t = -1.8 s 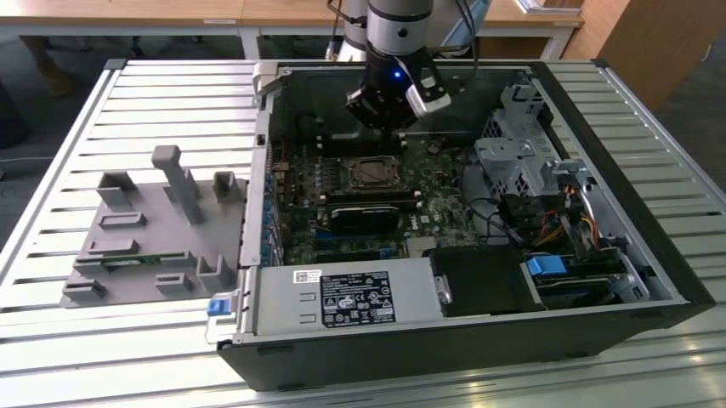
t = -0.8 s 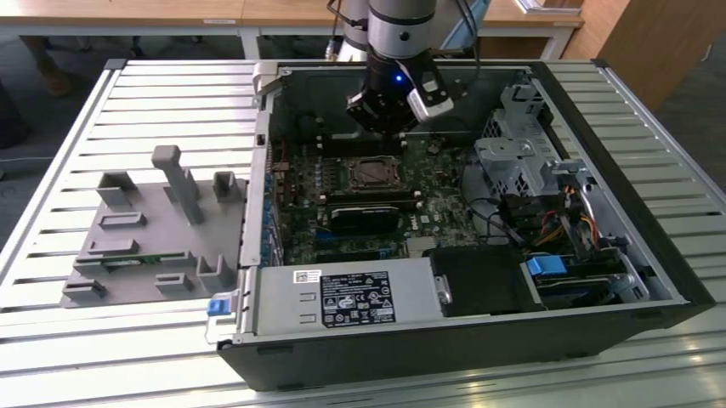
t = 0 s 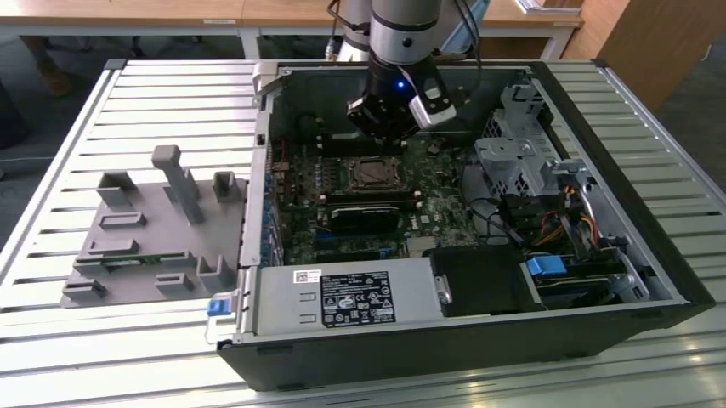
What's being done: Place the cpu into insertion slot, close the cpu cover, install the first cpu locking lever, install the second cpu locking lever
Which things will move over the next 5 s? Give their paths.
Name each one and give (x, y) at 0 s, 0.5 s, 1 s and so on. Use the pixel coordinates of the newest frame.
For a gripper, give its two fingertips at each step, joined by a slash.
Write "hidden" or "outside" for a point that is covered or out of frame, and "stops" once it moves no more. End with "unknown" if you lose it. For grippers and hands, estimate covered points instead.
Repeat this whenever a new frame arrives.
gripper: (385, 156)/(384, 156) (383, 157)/(383, 157) (384, 161)/(384, 161) (385, 161)/(384, 161) (385, 160)/(385, 160) (386, 162)/(385, 162) (386, 166)/(386, 166) (387, 169)/(386, 169) (386, 172)/(386, 172) (387, 177)/(386, 177) (383, 179)/(383, 179)

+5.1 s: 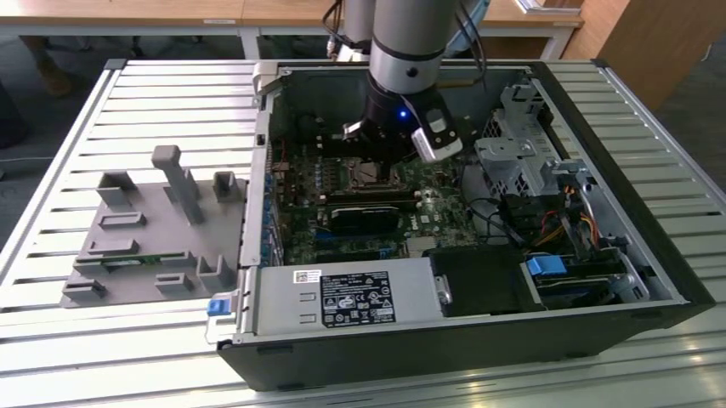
metal CPU locking lever: (389, 178) (386, 179) (383, 180) (380, 182) (378, 183) (377, 184) stops
gripper: (382, 179)/(381, 179) (374, 181)/(373, 181) (368, 184)/(367, 184) (366, 187)/(366, 187) (365, 187)/(364, 187) (363, 188)/(362, 188) (360, 190)/(359, 190) (357, 191)/(357, 191) stops

